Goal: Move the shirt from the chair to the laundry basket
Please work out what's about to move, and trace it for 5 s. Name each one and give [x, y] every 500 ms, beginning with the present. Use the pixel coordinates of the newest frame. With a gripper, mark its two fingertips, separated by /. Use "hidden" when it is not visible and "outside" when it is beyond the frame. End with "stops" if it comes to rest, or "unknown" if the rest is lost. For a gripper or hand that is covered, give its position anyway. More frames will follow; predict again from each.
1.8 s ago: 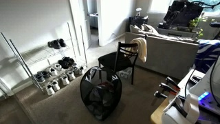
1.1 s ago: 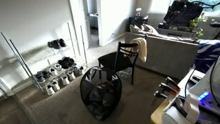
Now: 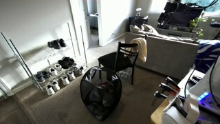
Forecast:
beige shirt: [139, 48] [139, 48] [139, 48] [139, 48] [139, 48] [139, 48] [139, 48] [139, 48] [140, 46] [140, 44] [141, 42]
gripper: [163, 27]/[158, 28] [154, 30]/[147, 31] [147, 34]/[139, 35] [152, 31]/[143, 33] [152, 30]/[143, 33] [149, 33]/[141, 36] [148, 38]/[140, 39] [146, 39]/[140, 40] [144, 40]/[143, 40] [144, 40]/[143, 40] [147, 32]/[147, 32]

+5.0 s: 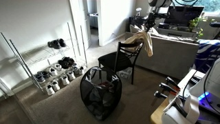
beige shirt: [141, 42] [143, 35] [144, 30] [136, 34] [133, 37] [133, 36] [122, 34] [109, 35] [105, 41] [101, 48] [102, 53]
gripper: [147, 32]/[147, 32] [151, 22]/[150, 22] [150, 13]/[149, 13] [140, 18]/[139, 18] [137, 24]/[136, 24] [136, 24]/[136, 24] [122, 9]/[122, 9] [112, 4]/[112, 4] [105, 15]/[105, 15] [102, 22]/[102, 22] [103, 26]/[103, 26]

